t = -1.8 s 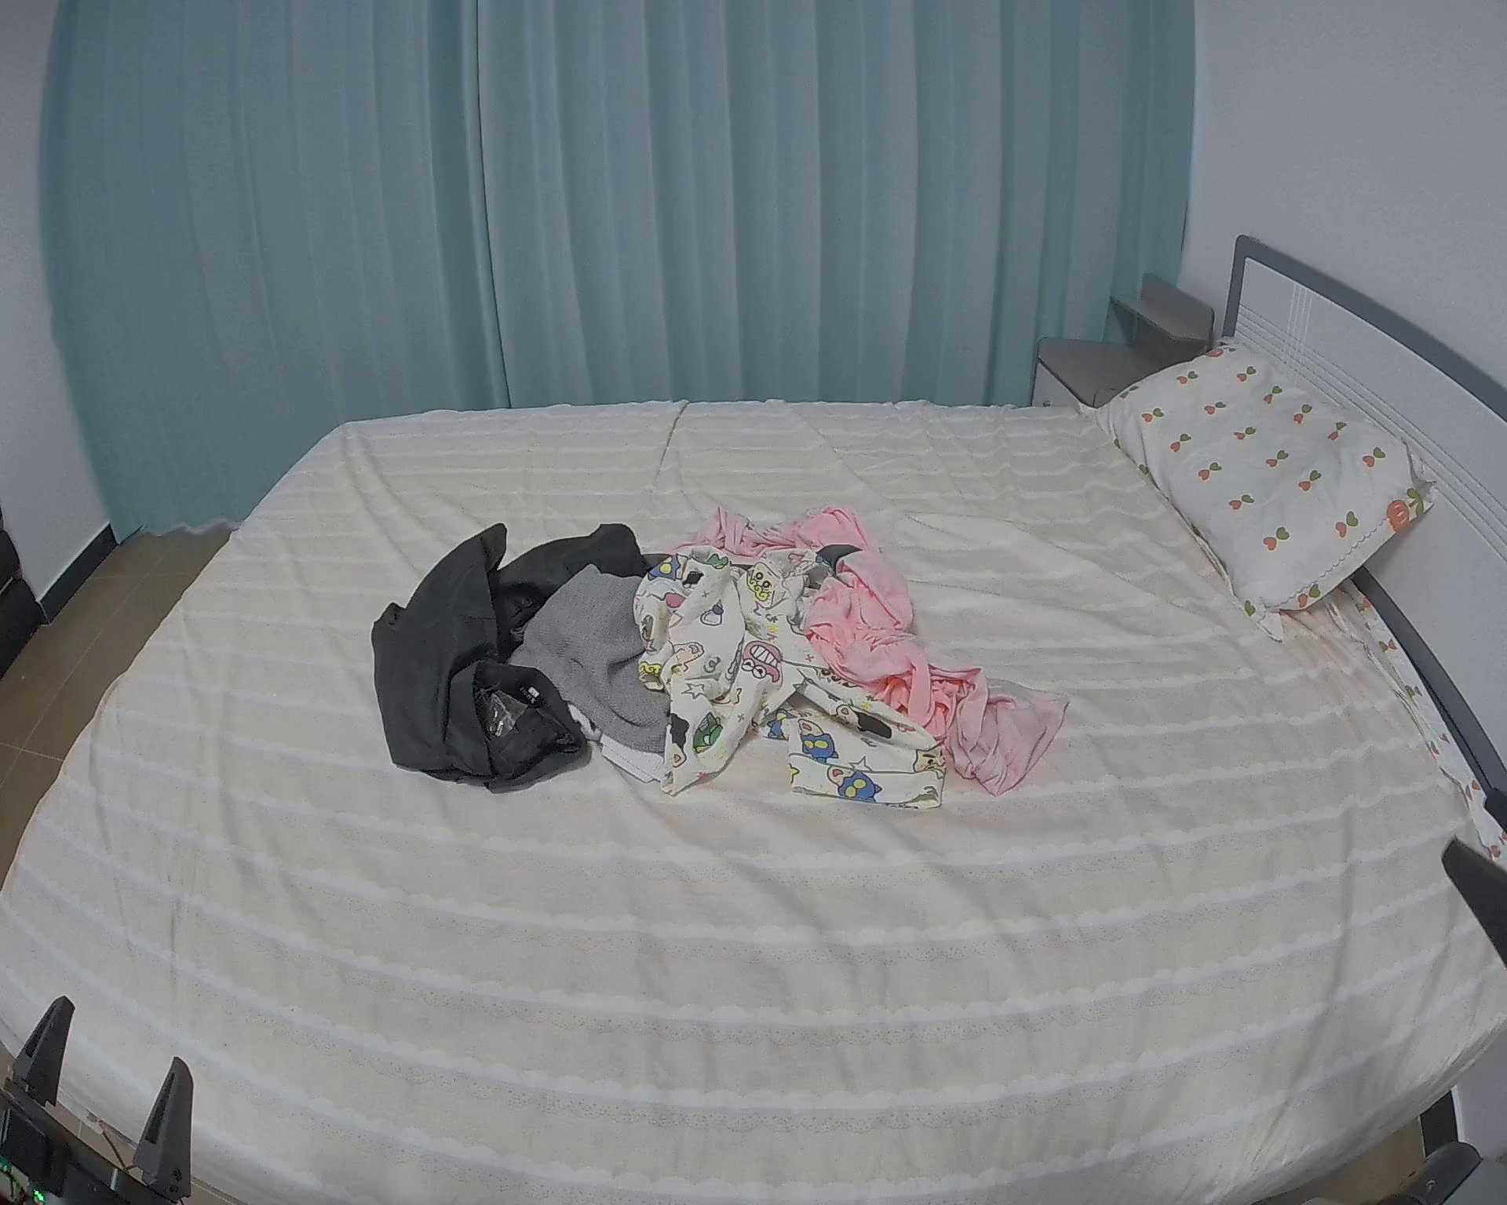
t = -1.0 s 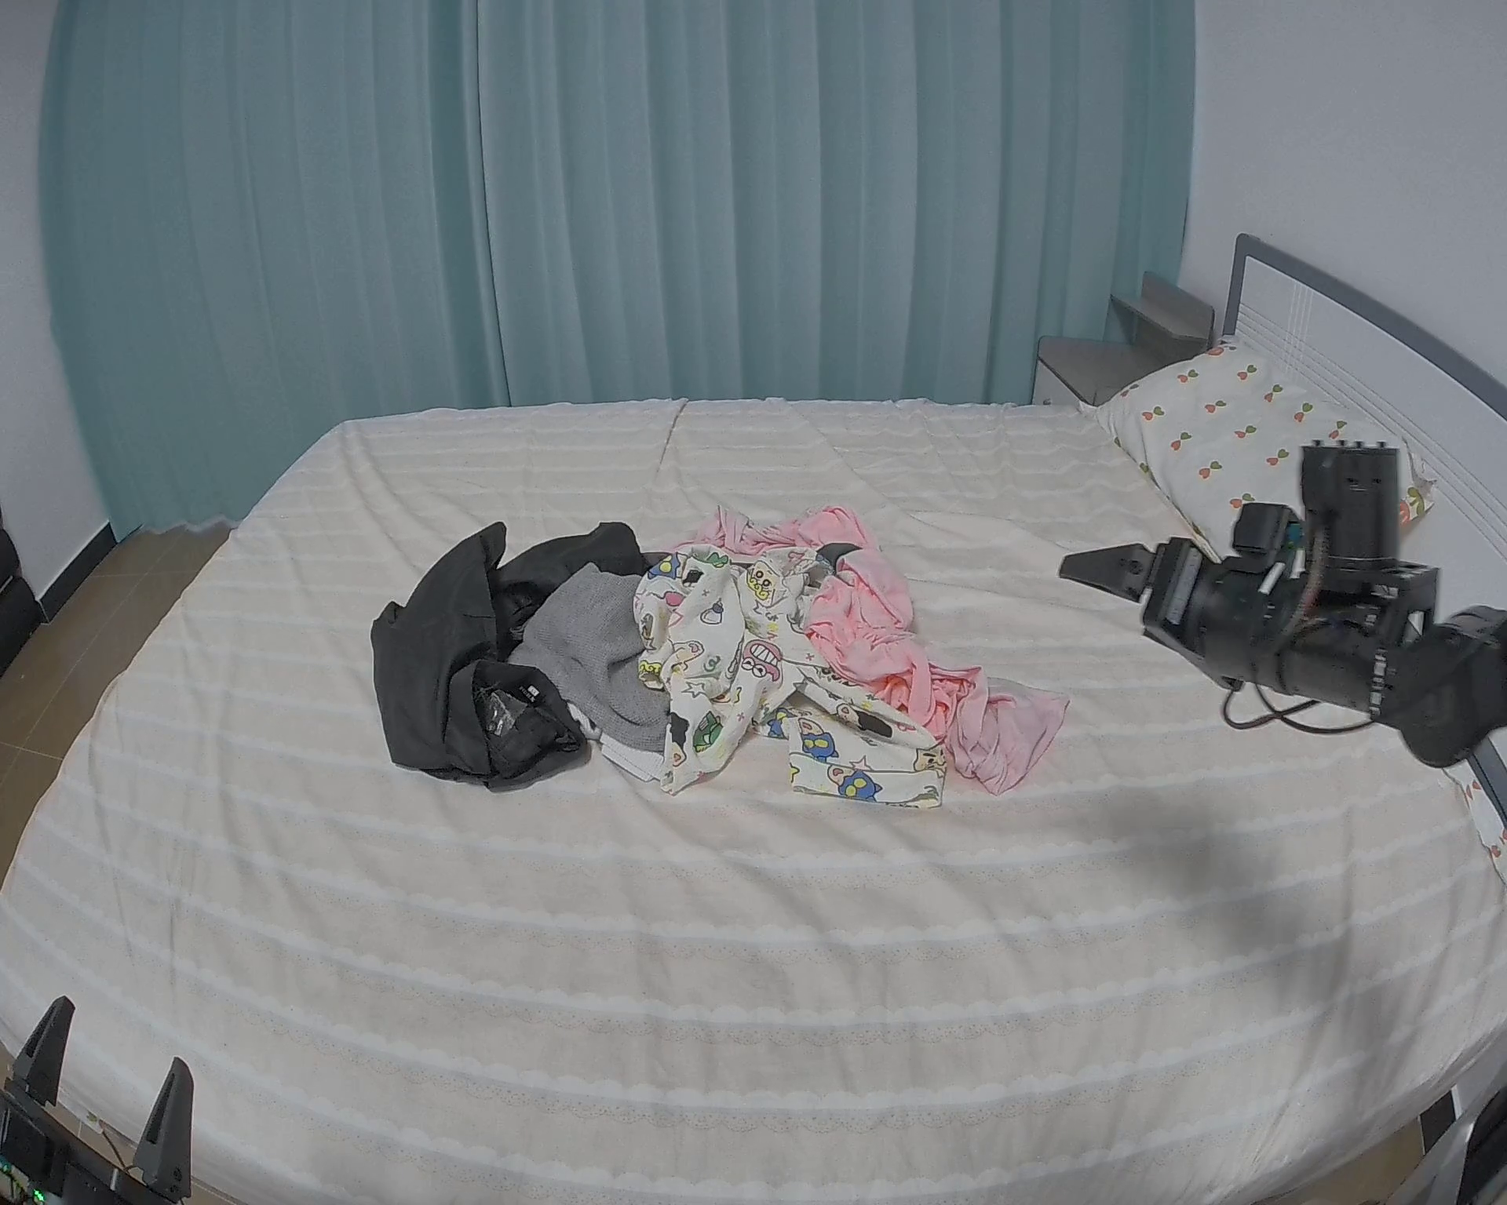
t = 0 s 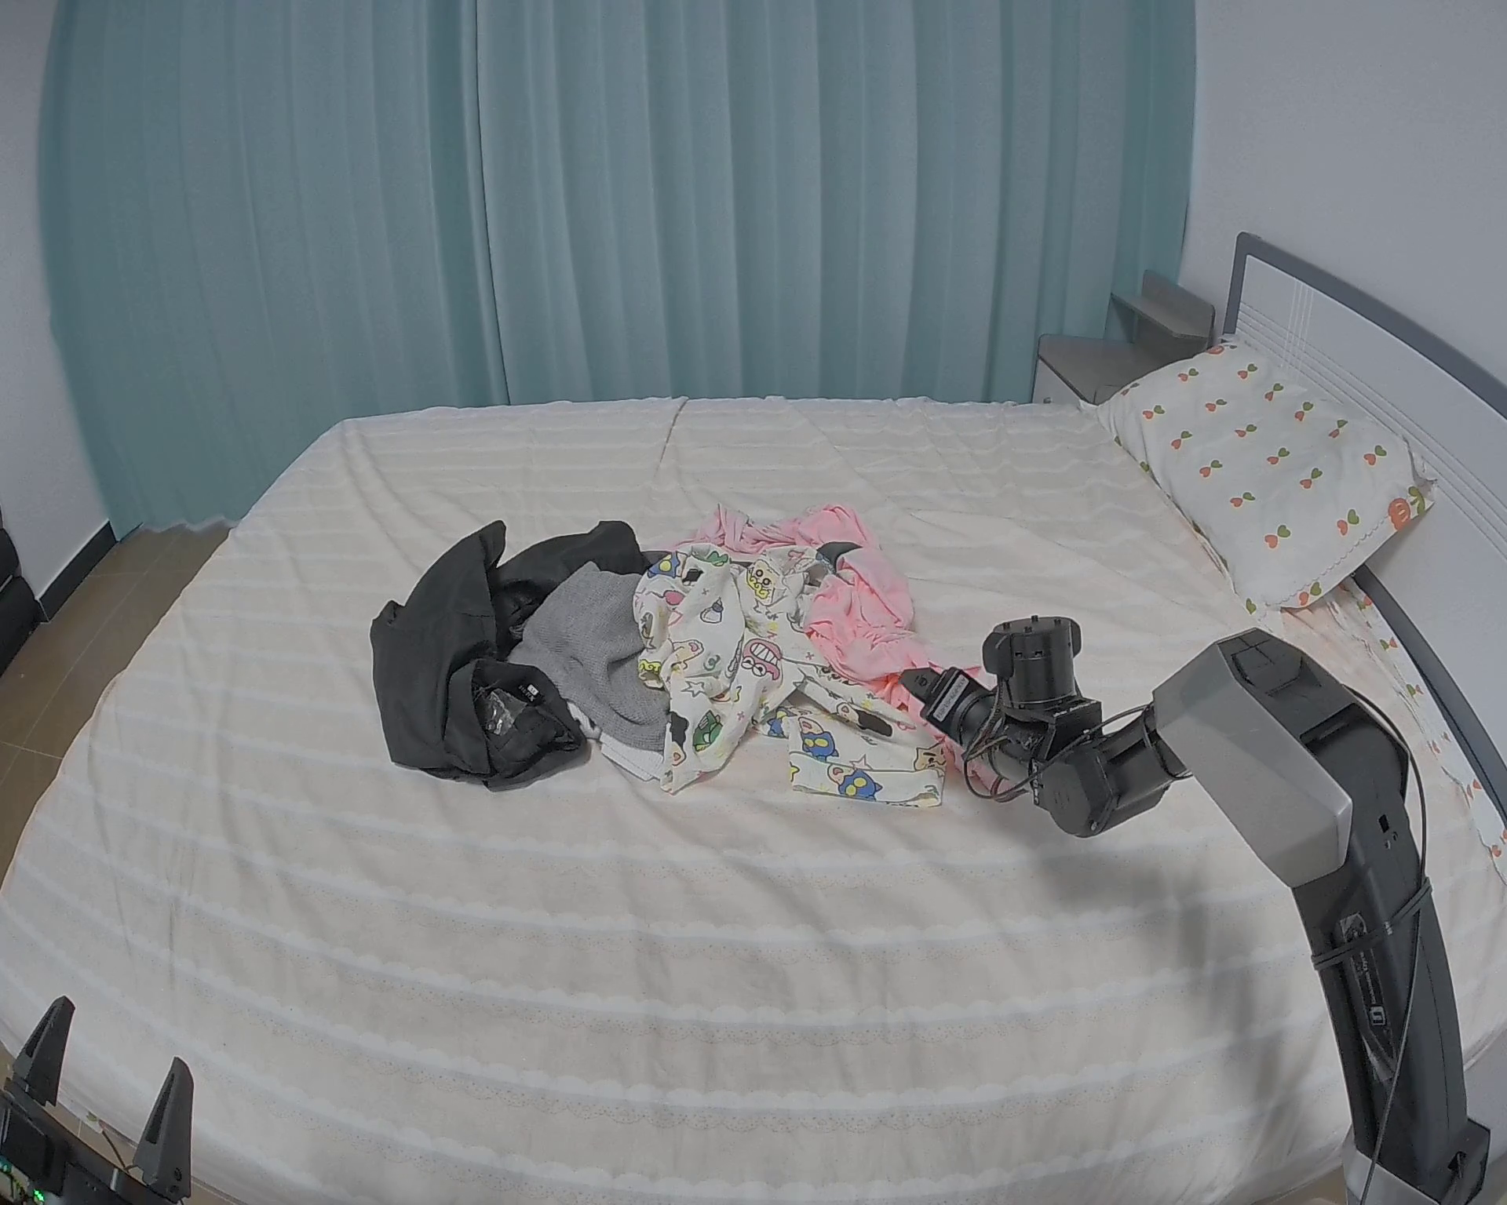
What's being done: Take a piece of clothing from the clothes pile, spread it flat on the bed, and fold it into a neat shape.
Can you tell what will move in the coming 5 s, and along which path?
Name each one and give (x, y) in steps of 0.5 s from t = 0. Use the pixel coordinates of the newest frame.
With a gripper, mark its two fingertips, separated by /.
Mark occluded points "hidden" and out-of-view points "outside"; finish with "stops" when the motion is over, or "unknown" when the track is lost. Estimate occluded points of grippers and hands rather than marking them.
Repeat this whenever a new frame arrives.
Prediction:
cartoon-print pajama shirt: (765, 668) (765, 668) (765, 668) (769, 676) (790, 717) (811, 757) (815, 771) stops
robot's right gripper: (906, 684)/(975, 735) (887, 726)/(960, 769) (863, 746)/(932, 780) (898, 771)/(902, 773) (933, 822)/(937, 823) (976, 943)/(980, 944) (934, 997)/(1016, 988) (920, 906)/(1003, 895) (906, 883)/(987, 873) (915, 852)/(917, 852) (915, 813)/(917, 813)

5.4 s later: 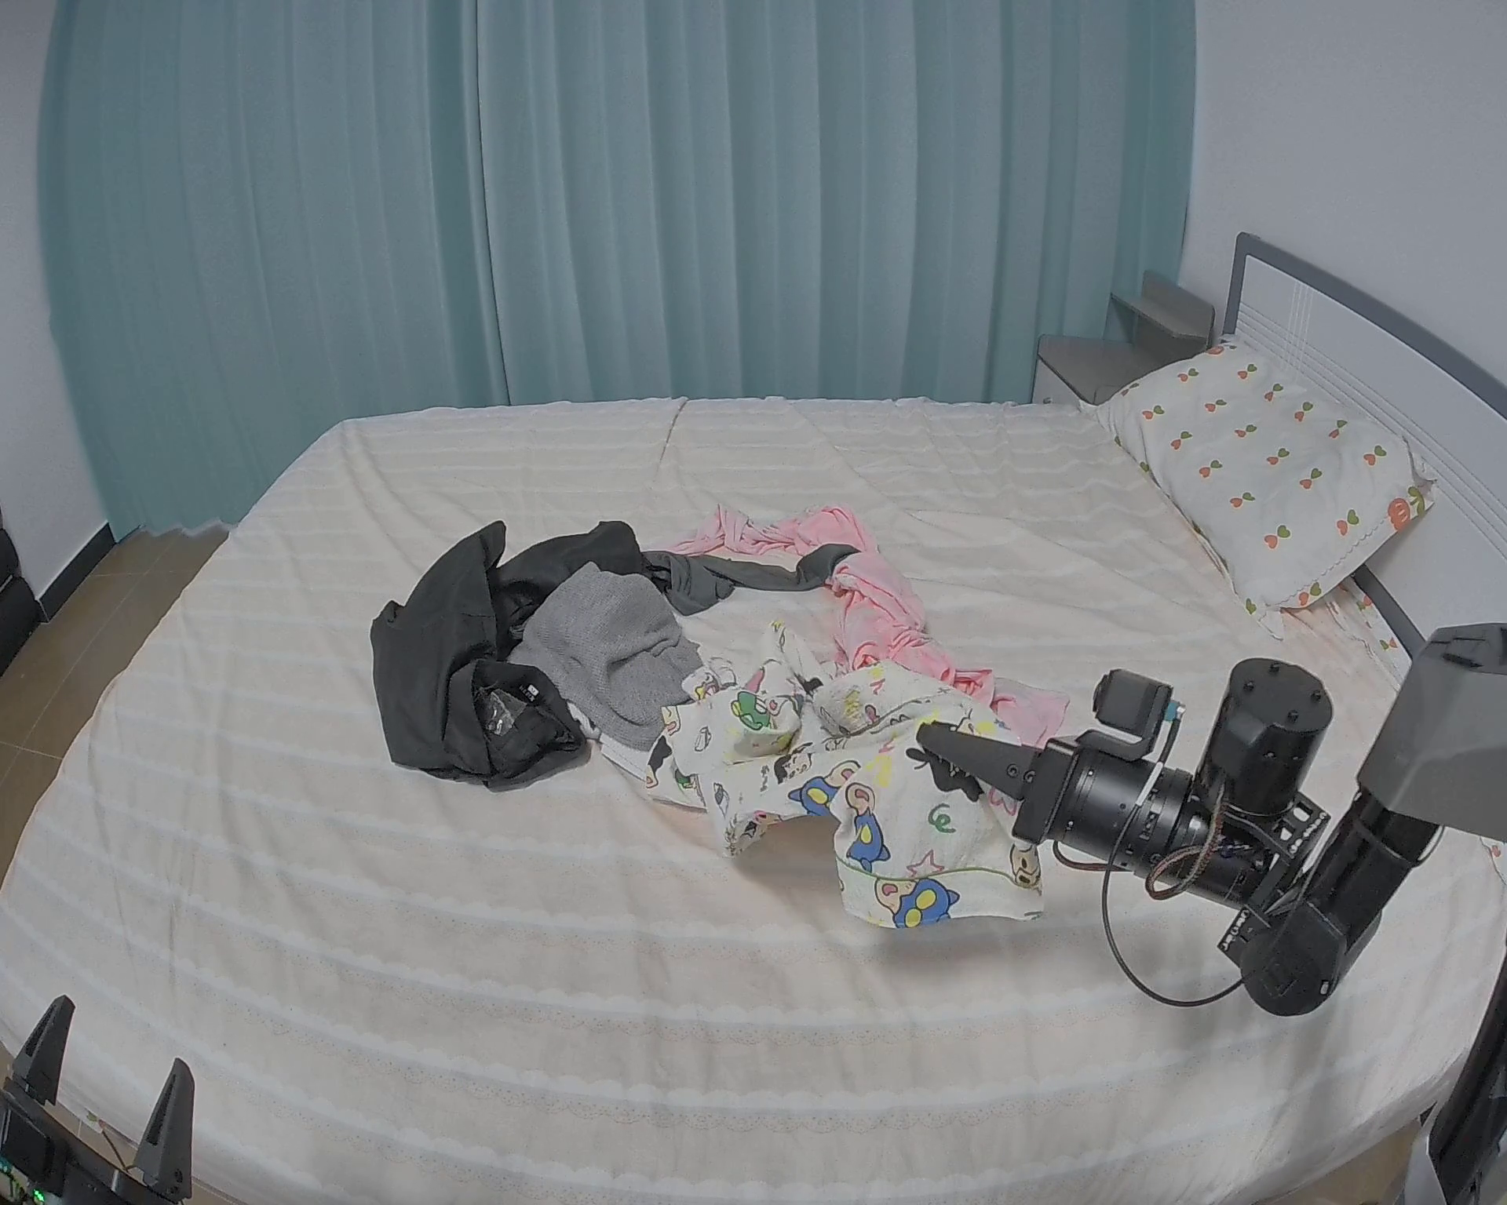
cartoon-print pajama shirt: (848, 777) (836, 770) (797, 768) (792, 786) (799, 785) (819, 779) (847, 787) (876, 805) (810, 667) (800, 696) (824, 748)
robot's left gripper: (71, 1001)/(180, 1062) outside/(67, 891) (360, 899)/(463, 989) (538, 913)/(662, 978) (606, 887)/(733, 911) (622, 946)/(715, 961) (641, 930)/(646, 931) (574, 738)/(579, 738) (503, 449)/(508, 446) (467, 541)/(472, 538) (507, 612)/(512, 610)
robot's right gripper: (924, 718)/(926, 718) (862, 623)/(864, 623) (783, 536)/(785, 537) (772, 533)/(774, 534) (778, 533)/(780, 533) (814, 493)/(816, 494) (935, 518)/(937, 519) (1045, 483)/(1047, 485) (1082, 267)/(1084, 270) (1089, 420)/(1091, 422) (1085, 481)/(1086, 484)

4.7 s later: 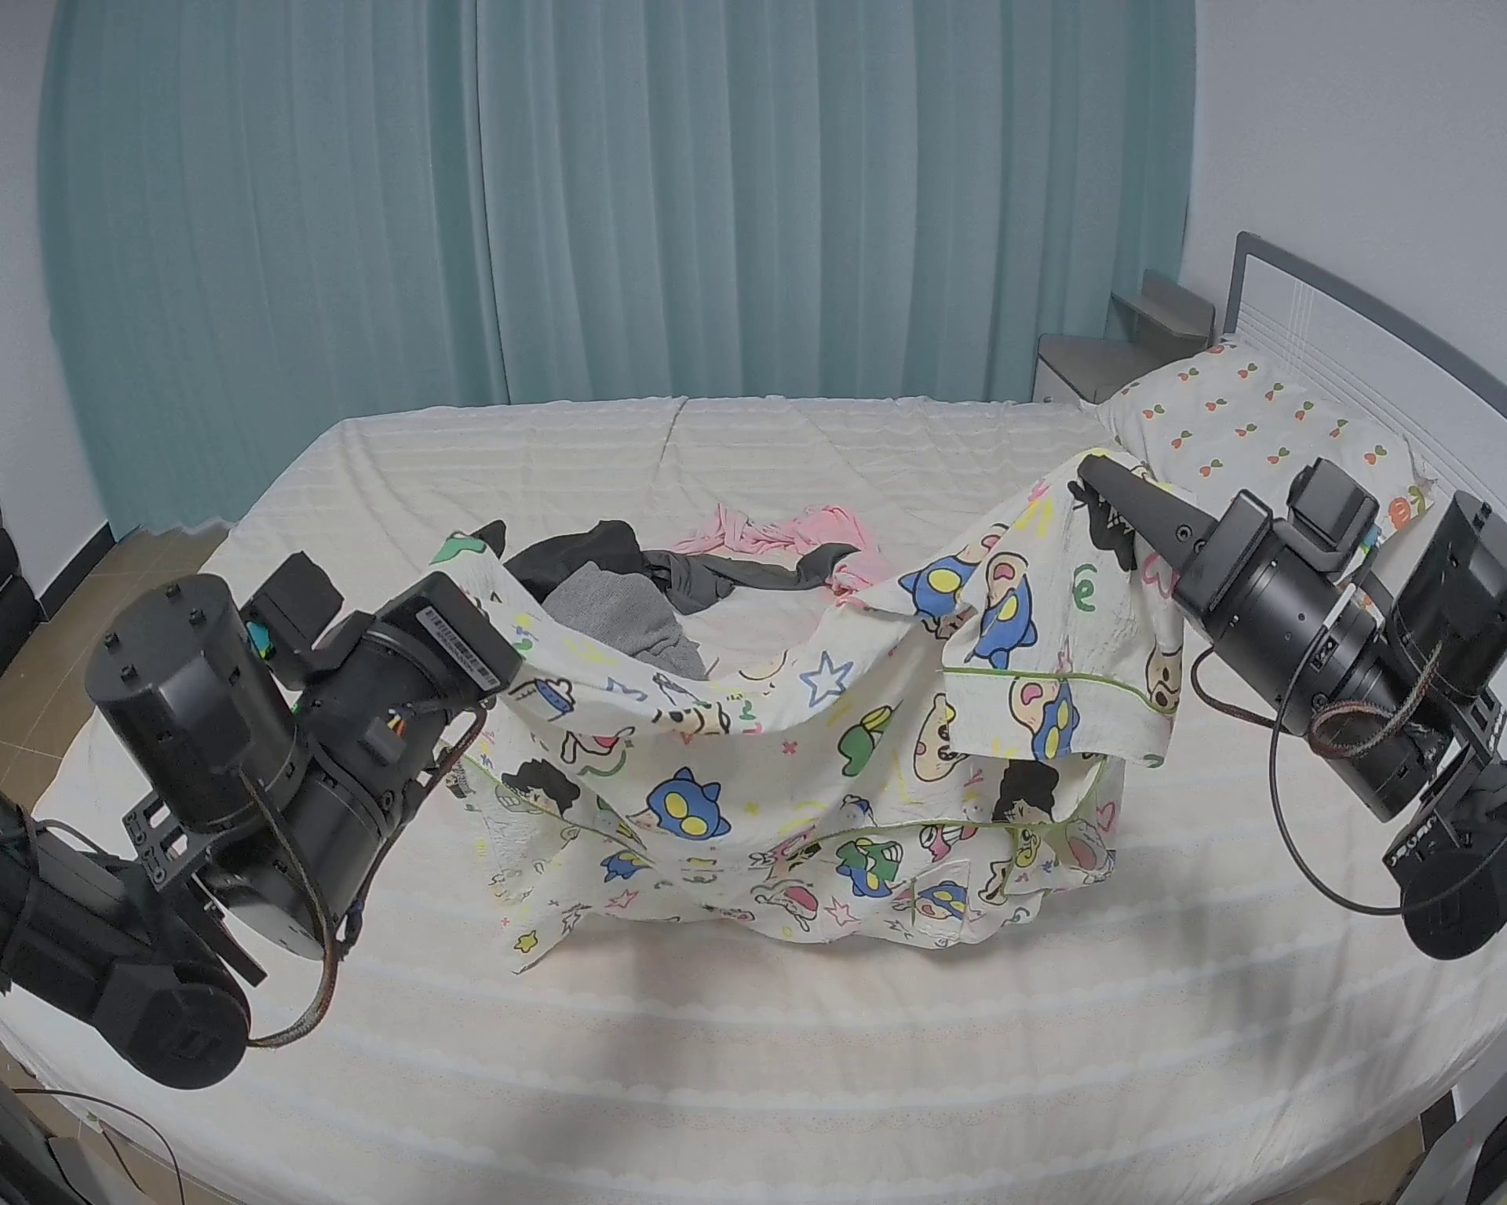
cartoon-print pajama shirt: (812, 748) (832, 748) (840, 756) (824, 764) (795, 755) (783, 757) (774, 765) (783, 781) (798, 835) (788, 887) (782, 908)
robot's left gripper: (483, 579)/(489, 576) (506, 615)/(512, 613) (479, 610)/(484, 607) (440, 587)/(445, 584) (397, 557)/(401, 553) (384, 544)/(389, 541) (372, 552)/(377, 548) (324, 537)/(328, 534) (258, 546)/(263, 542) (314, 694)/(319, 692) (402, 658)/(407, 656)
robot's right gripper: (1094, 466)/(1096, 469) (1091, 474)/(1092, 477) (1111, 443)/(1112, 446) (1115, 436)/(1116, 439) (1098, 439)/(1099, 442) (1092, 432)/(1093, 434) (1094, 468)/(1095, 470) (1179, 483)/(1179, 484) (1259, 506)/(1257, 506) (1198, 610)/(1199, 609) (1121, 635)/(1123, 635)

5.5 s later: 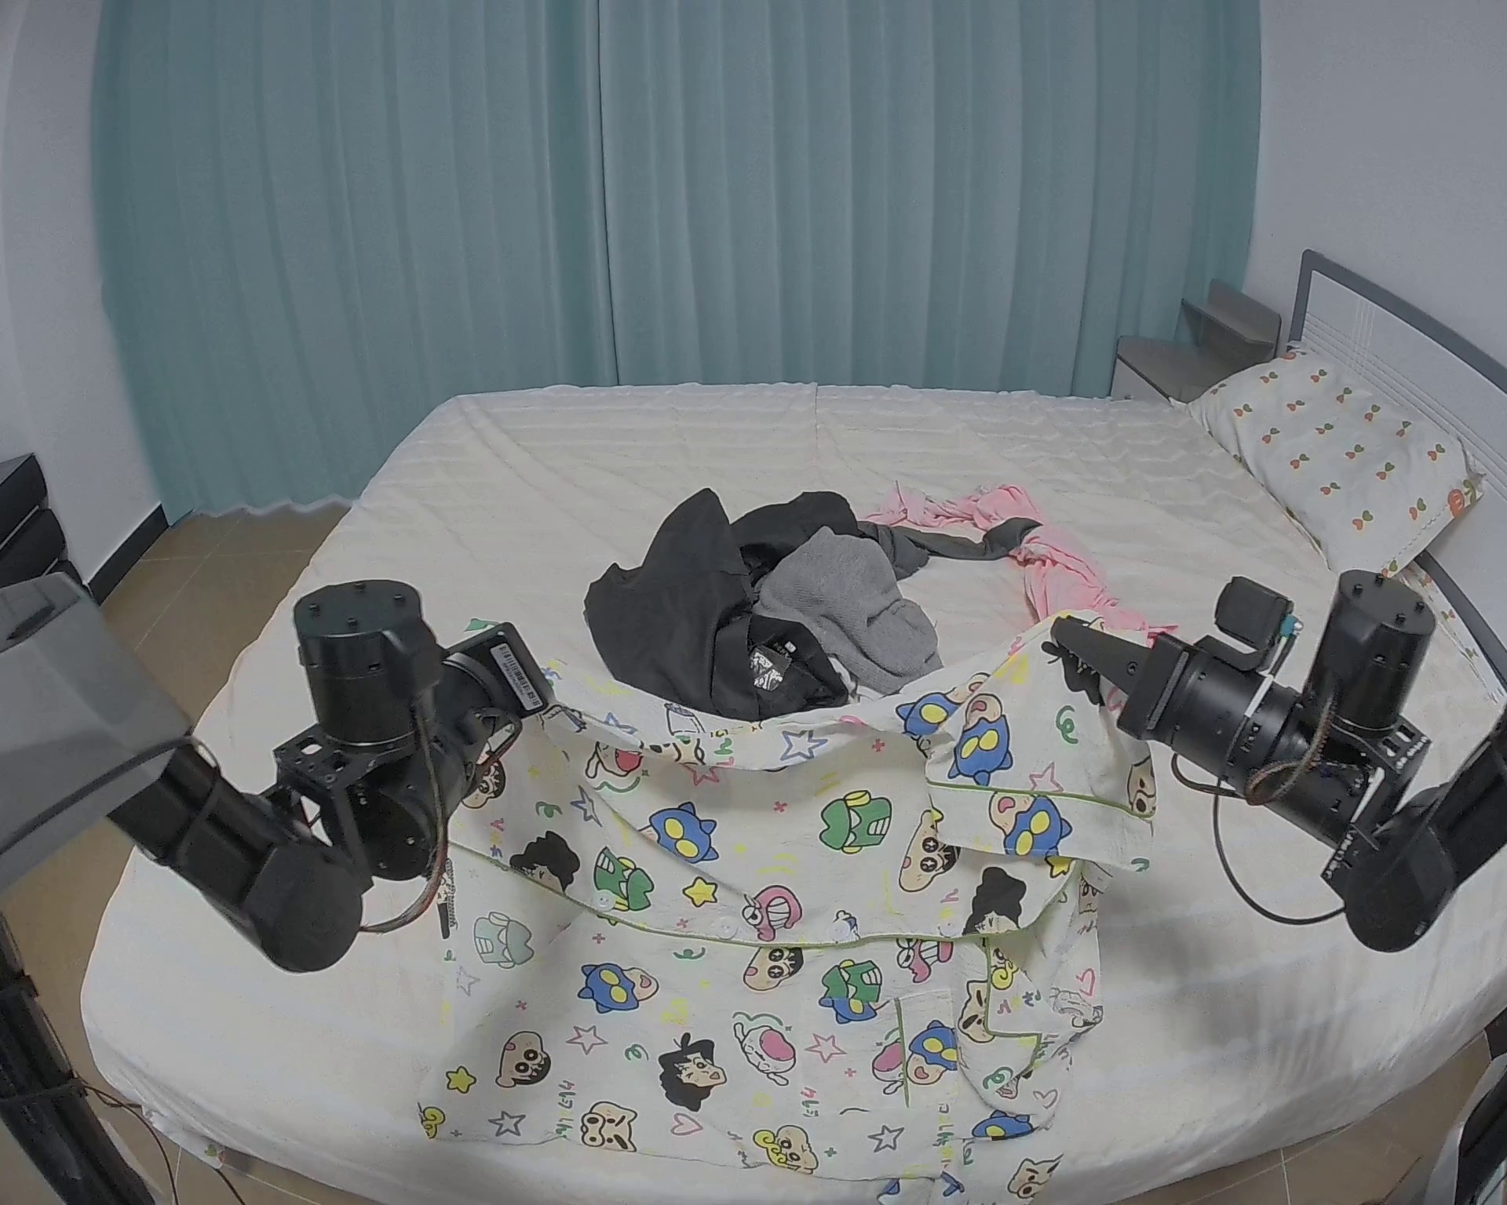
cartoon-print pajama shirt: (777, 930) (769, 958) stops
robot's left gripper: (495, 641)/(499, 639) (540, 727)/(544, 725) (484, 756)/(570, 721) (423, 761)/(501, 716) (415, 794)/(485, 733) (418, 827)/(484, 755) (425, 861)/(483, 781) (432, 871)/(476, 776) stops
robot's right gripper: (1051, 625)/(1053, 626) (1000, 698)/(1002, 699) (949, 708)/(1001, 757) (1014, 689)/(1050, 755) (1046, 641)/(1070, 718) (1053, 707)/(1106, 756) (1028, 709)/(1080, 770) (949, 813)/(1016, 873) (937, 766)/(1004, 828) (942, 575)/(999, 643) (965, 582)/(1020, 646)

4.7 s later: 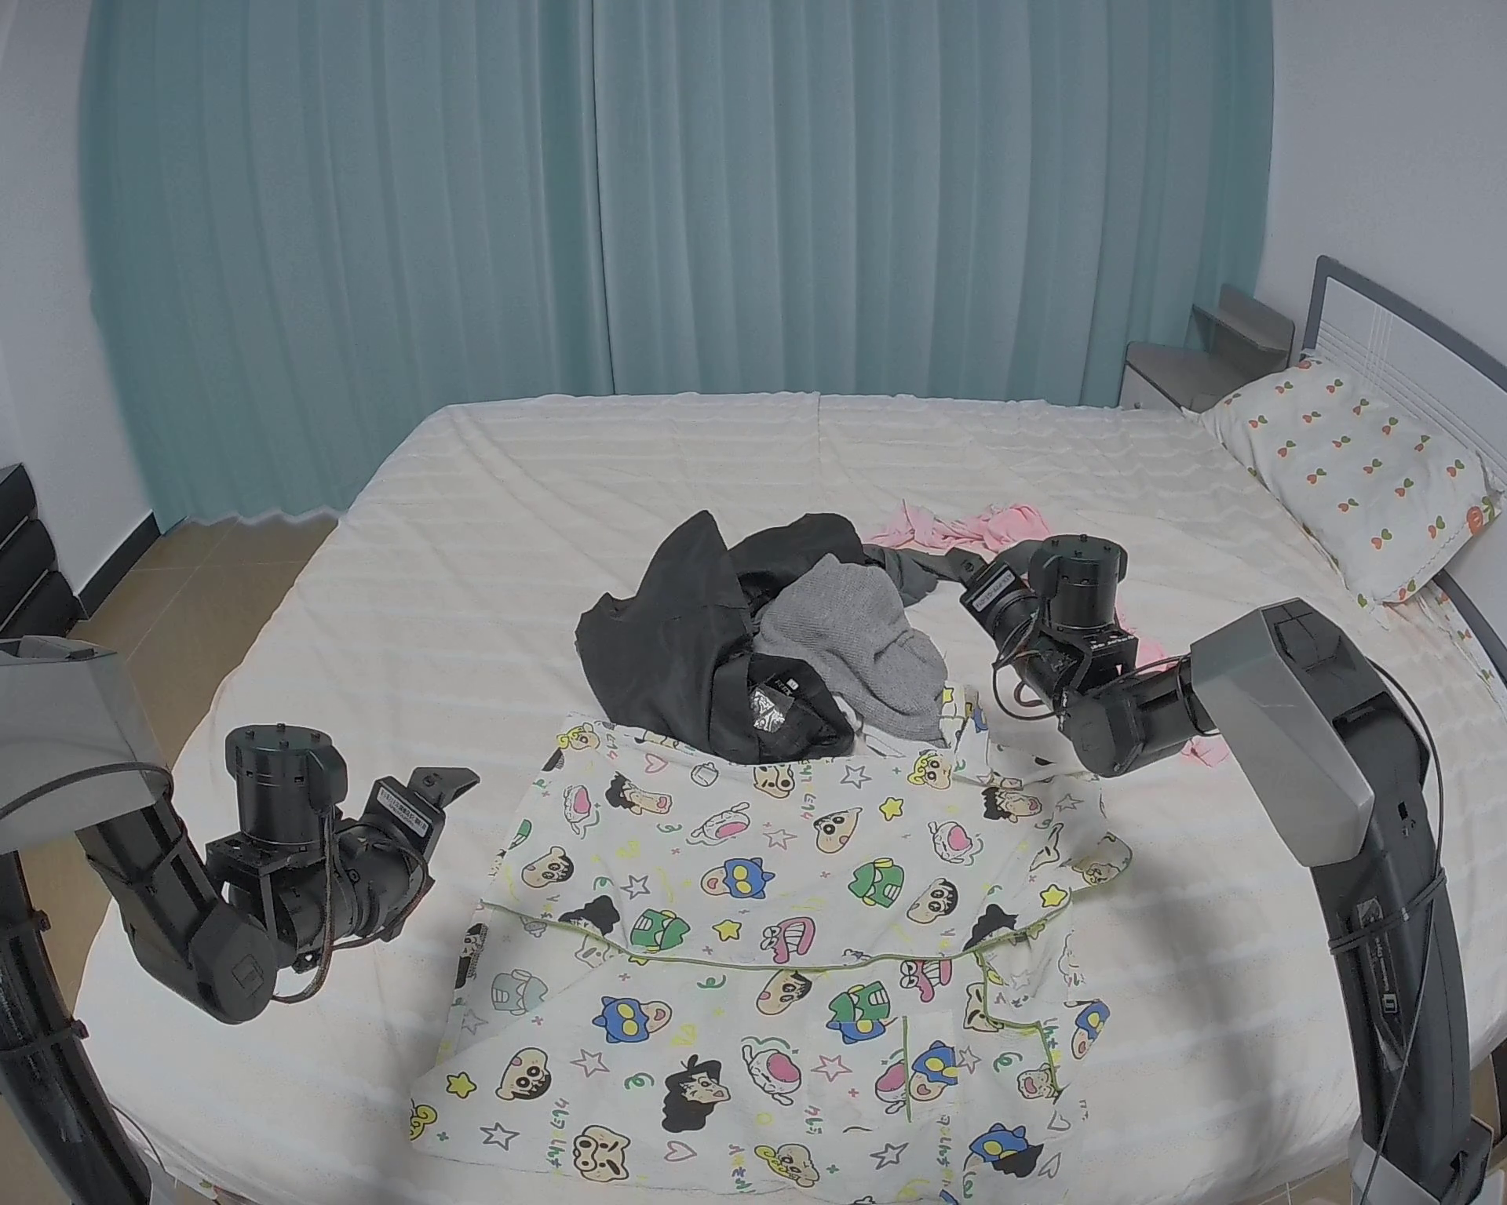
robot's left gripper: (429, 879)/(471, 783) (432, 882)/(472, 786) (436, 892)/(476, 796) (436, 894)/(476, 798) (436, 895)/(477, 799) (459, 943)/(521, 866) (458, 971)/(542, 922) (439, 967)/(534, 953) (443, 968)/(538, 958) (481, 975)/(492, 974) (440, 968)/(444, 968)
robot's right gripper: (960, 553)/(1014, 618) (959, 665)/(1018, 726) (923, 751)/(985, 810) (959, 687)/(1015, 748) (1037, 610)/(1084, 676) (1046, 698)/(1098, 762) (1090, 812)/(1151, 857) (1088, 840)/(1150, 880) stops

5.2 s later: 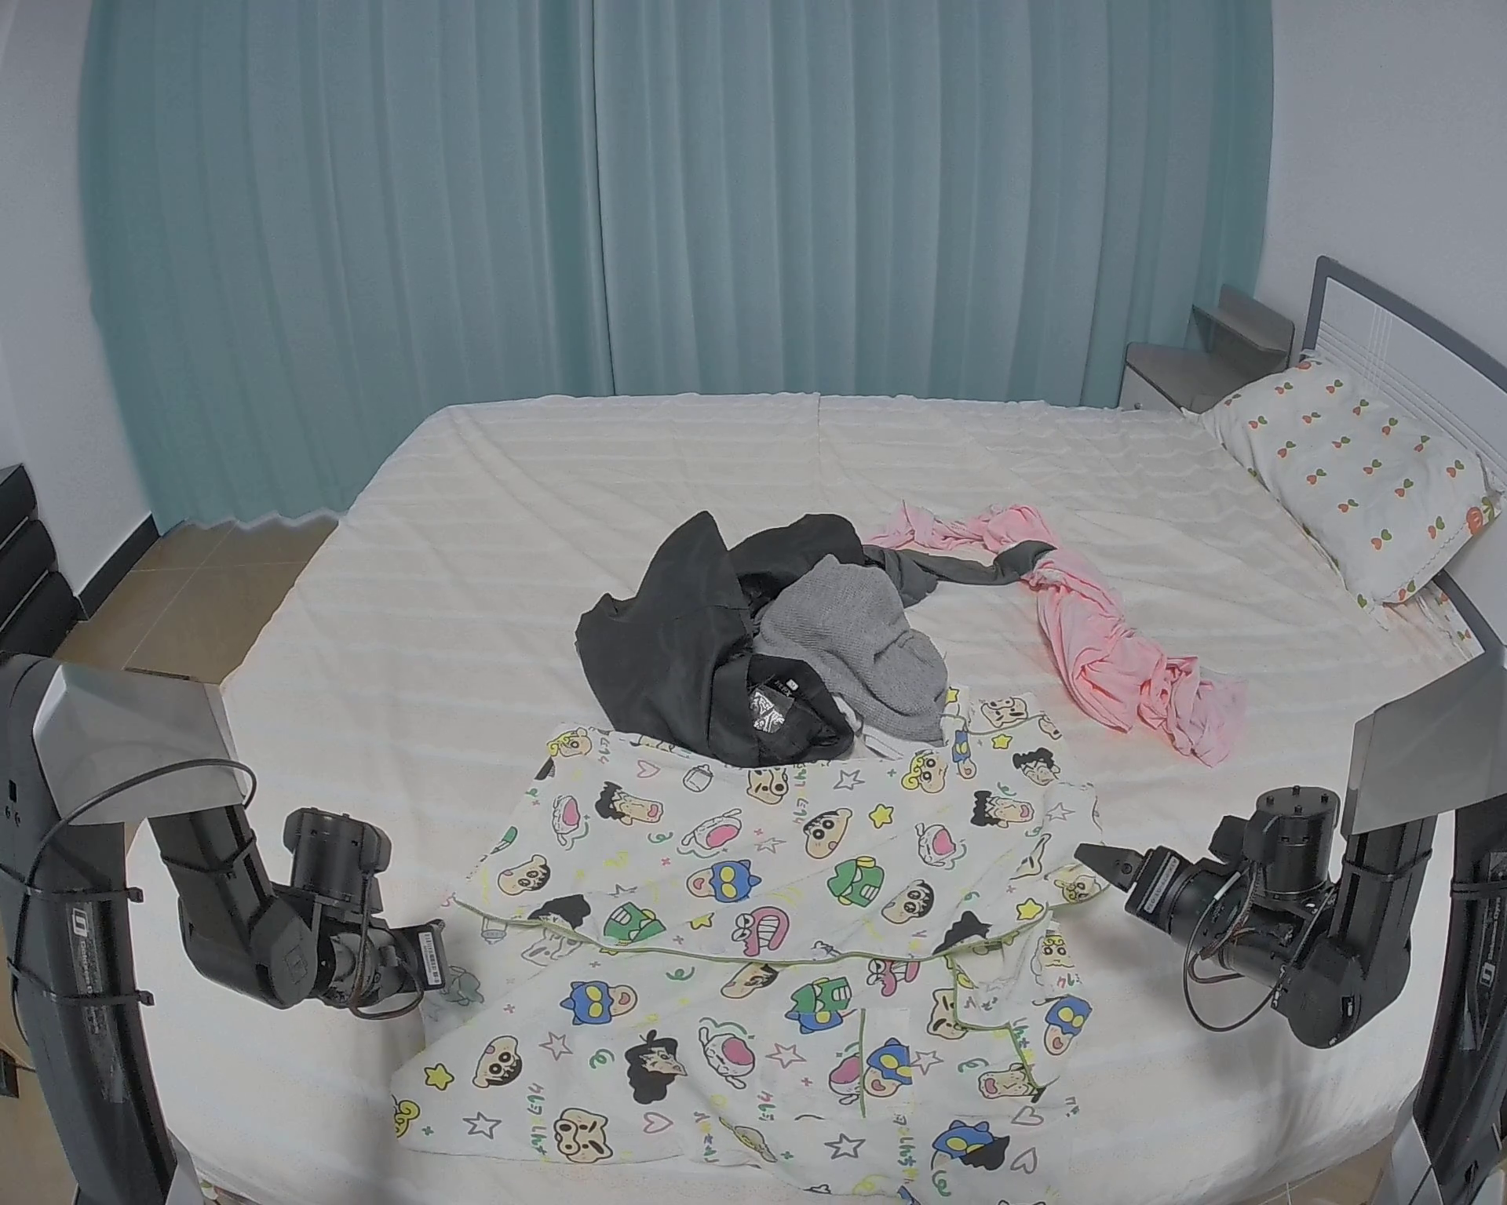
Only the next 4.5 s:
cartoon-print pajama shirt: (758, 960) (725, 970) (716, 970) (719, 970) (723, 970) (751, 970) stops
robot's left gripper: (410, 965)/(414, 965) (351, 956)/(354, 955) (323, 965)/(371, 952) (318, 992)/(397, 955) (305, 1002)/(381, 956) (300, 1003)/(376, 958) (311, 1010)/(383, 958) (339, 1005)/(397, 939) stops
robot's right gripper: (1082, 851)/(1145, 890) (1067, 918)/(1138, 940) (1025, 938)/(1100, 955) (1045, 933)/(1050, 934) (1094, 930)/(1097, 931) (1162, 922)/(1164, 923) (1137, 924)/(1205, 946) (1046, 832)/(1109, 870) (971, 826)/(1037, 863) (1003, 849)/(1067, 897)

